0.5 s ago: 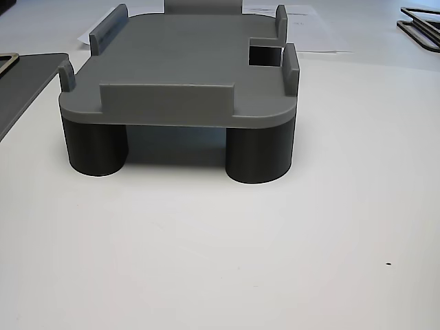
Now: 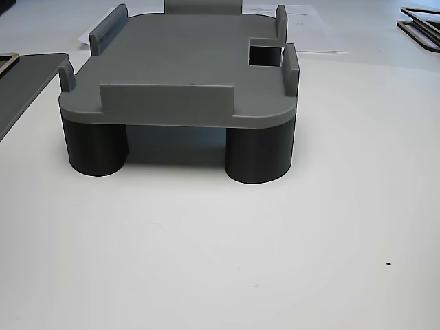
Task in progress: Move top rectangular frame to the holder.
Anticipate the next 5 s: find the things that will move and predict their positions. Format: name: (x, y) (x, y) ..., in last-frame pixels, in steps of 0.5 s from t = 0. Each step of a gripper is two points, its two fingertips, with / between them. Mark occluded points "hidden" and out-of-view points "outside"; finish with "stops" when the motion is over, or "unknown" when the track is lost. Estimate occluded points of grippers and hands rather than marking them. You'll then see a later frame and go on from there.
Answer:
black rectangular frame with beige tape: (7, 63) (7, 63) (7, 63) (7, 63) (7, 63) (7, 63) (7, 63) (8, 47) (9, 27) (10, 7) hidden

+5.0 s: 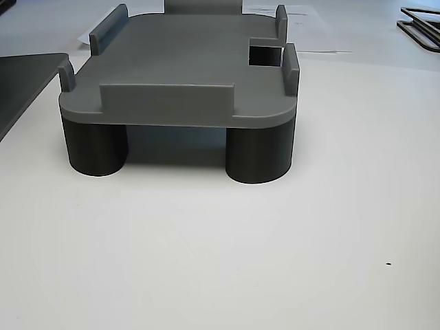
black rectangular frame with beige tape: hidden hidden (155, 7) (171, 9) (191, 11) (196, 20) (189, 31) (184, 40) (184, 42) (184, 45) (185, 49)
black robot gripper: outside outside (96, 21)/(108, 16) (96, 30)/(108, 24) (96, 41)/(108, 35) (93, 52)/(106, 46) (88, 61)/(102, 55) (82, 68)/(98, 62) (78, 69)/(98, 63) (74, 71)/(98, 63) outside

